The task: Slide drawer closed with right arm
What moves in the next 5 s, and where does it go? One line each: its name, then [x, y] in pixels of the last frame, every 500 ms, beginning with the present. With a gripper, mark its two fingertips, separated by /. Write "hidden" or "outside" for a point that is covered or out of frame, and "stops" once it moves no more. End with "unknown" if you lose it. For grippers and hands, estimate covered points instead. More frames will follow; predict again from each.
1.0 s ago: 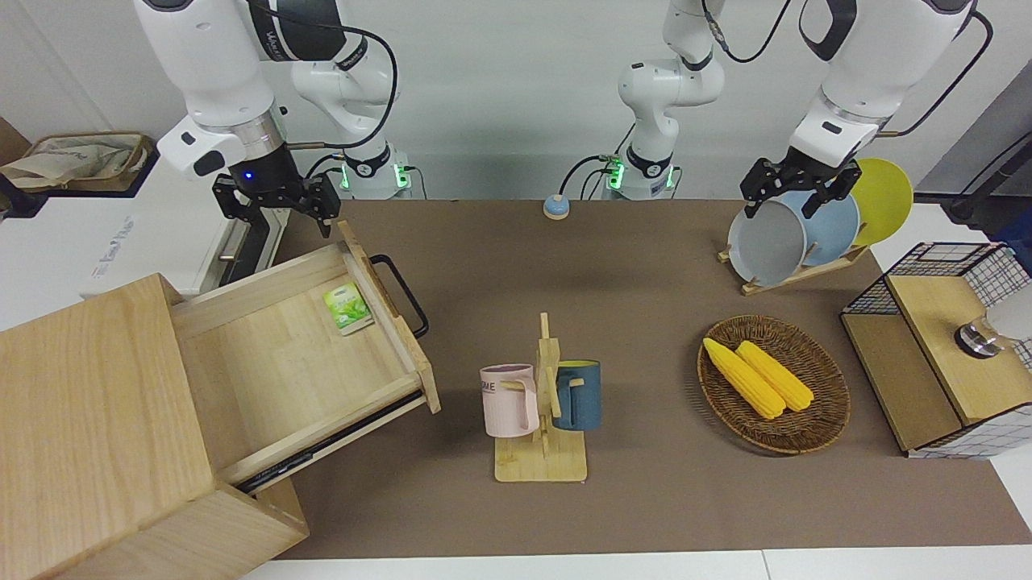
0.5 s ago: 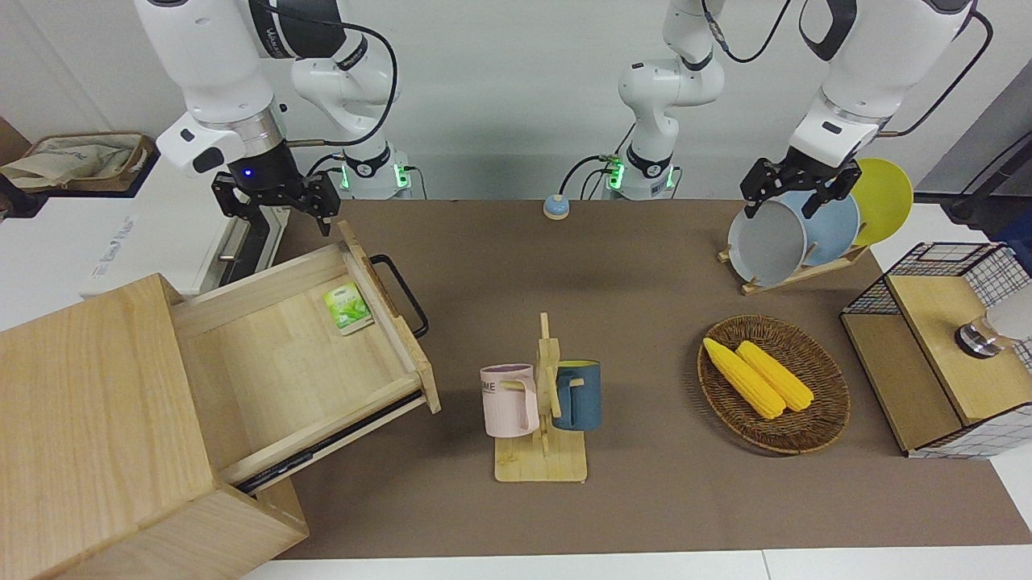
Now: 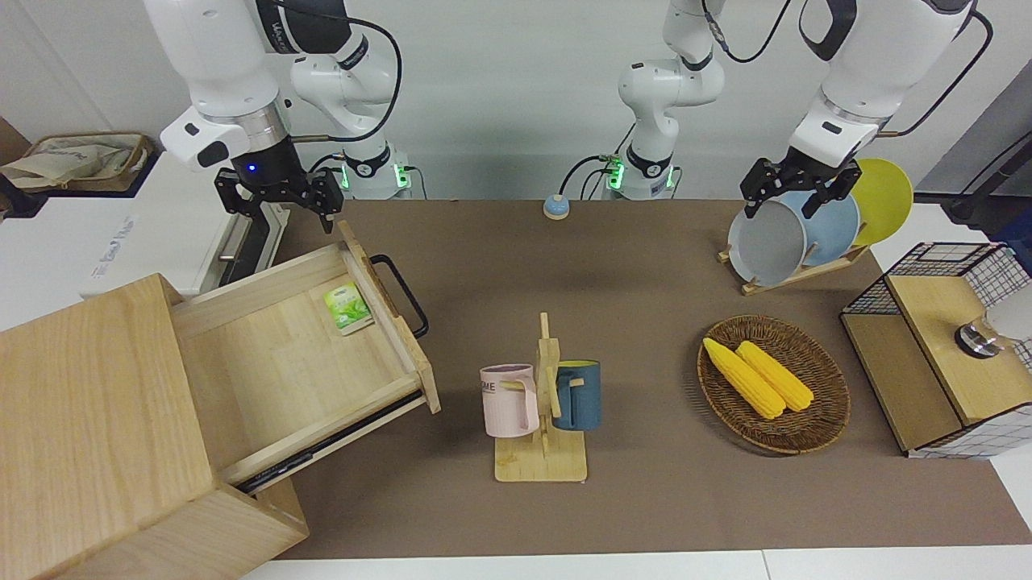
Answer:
wooden drawer with black handle: [297, 353] [297, 353] [297, 353] [297, 353] [297, 353] [297, 353] [297, 353] [297, 353] [297, 353] [285, 358] [258, 372]
small green packet: [348, 308] [348, 308] [348, 308] [348, 308] [348, 308] [348, 308] [348, 308] [348, 308] [348, 308] [336, 313] [308, 325]
left gripper: [242, 217]/[329, 230] [240, 215]/[327, 228] [252, 217]/[315, 227] [272, 220]/[300, 227] [307, 203]/[315, 205] [374, 198]/[381, 199] [434, 206]/[440, 206] [439, 255]/[447, 254] [443, 302]/[451, 300] [424, 314]/[432, 312] [384, 336]/[392, 333]

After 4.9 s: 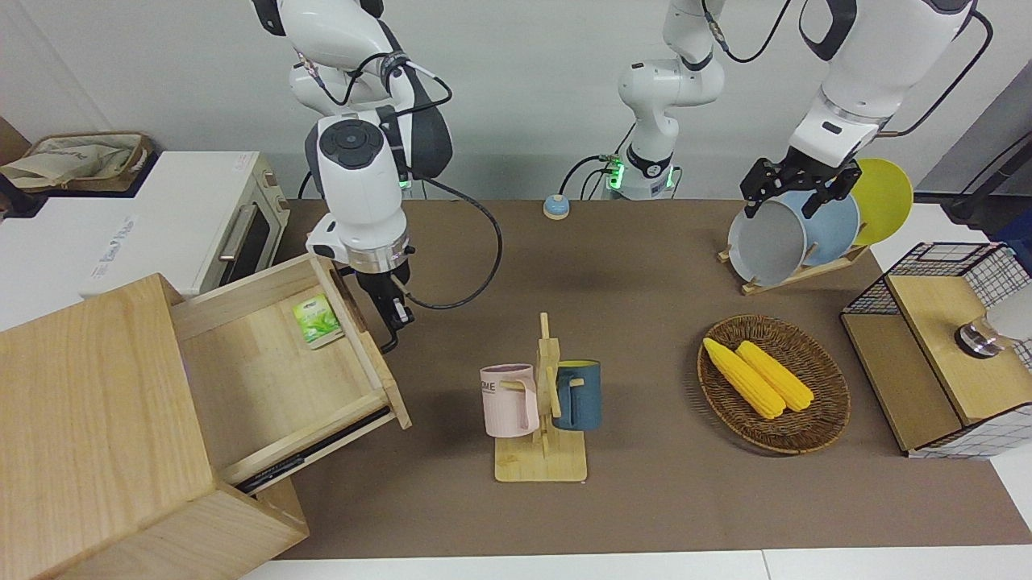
wooden drawer with black handle: [268, 367] [231, 384] [197, 400] [156, 419] [138, 429] [129, 433] stops
small green packet: [318, 321] [280, 336] [244, 351] [202, 371] hidden hidden hidden hidden hidden hidden hidden
left gripper: [393, 332]/[402, 329] [359, 348]/[367, 345] [326, 364]/[334, 360] [288, 371]/[296, 368] [273, 375]/[281, 371] [265, 377]/[273, 374] [261, 379]/[269, 375] [267, 380]/[275, 376] [279, 355]/[287, 352] [294, 307]/[302, 305] [309, 259]/[317, 259]

